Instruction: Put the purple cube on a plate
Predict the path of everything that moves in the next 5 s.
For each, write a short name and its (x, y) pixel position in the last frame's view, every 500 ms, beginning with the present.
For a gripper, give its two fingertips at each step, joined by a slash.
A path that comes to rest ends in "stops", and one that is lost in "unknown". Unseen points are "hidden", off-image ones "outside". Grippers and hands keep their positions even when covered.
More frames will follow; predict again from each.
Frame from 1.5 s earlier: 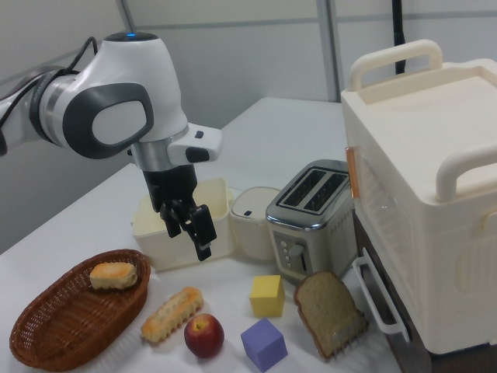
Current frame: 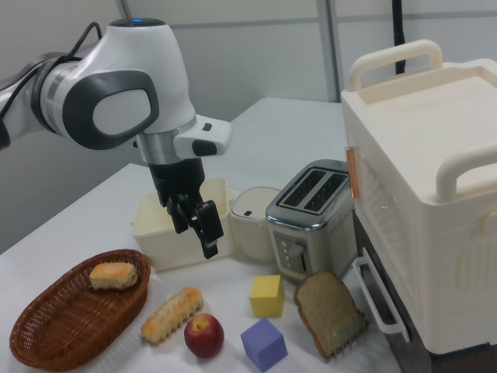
purple cube: (264, 344) (264, 344) (264, 344) (264, 344) (264, 344) (264, 344) (264, 344) (264, 344) (264, 344) (268, 347) (272, 350)
gripper: (212, 255)/(185, 232) (211, 258)/(184, 235) (215, 280)/(196, 252) (242, 313)/(220, 286) (256, 333)/(232, 308) (276, 351)/(251, 328) (283, 349)/(258, 327) (280, 345)/(256, 322) (276, 347)/(252, 325) (278, 352)/(261, 339) (281, 353)/(266, 339)

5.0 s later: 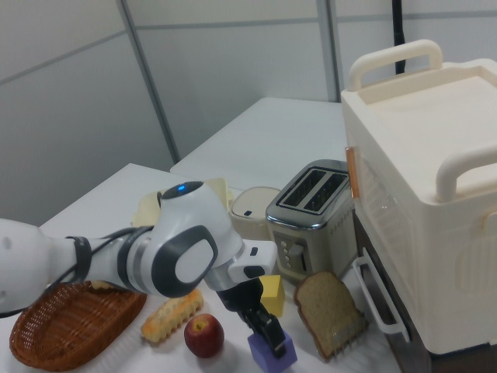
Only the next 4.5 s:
gripper: (281, 353)/(266, 339) outside/(264, 362) outside outside outside outside (262, 312)/(243, 287) (211, 266)/(187, 246) (216, 266)/(189, 247) (220, 262)/(187, 246)

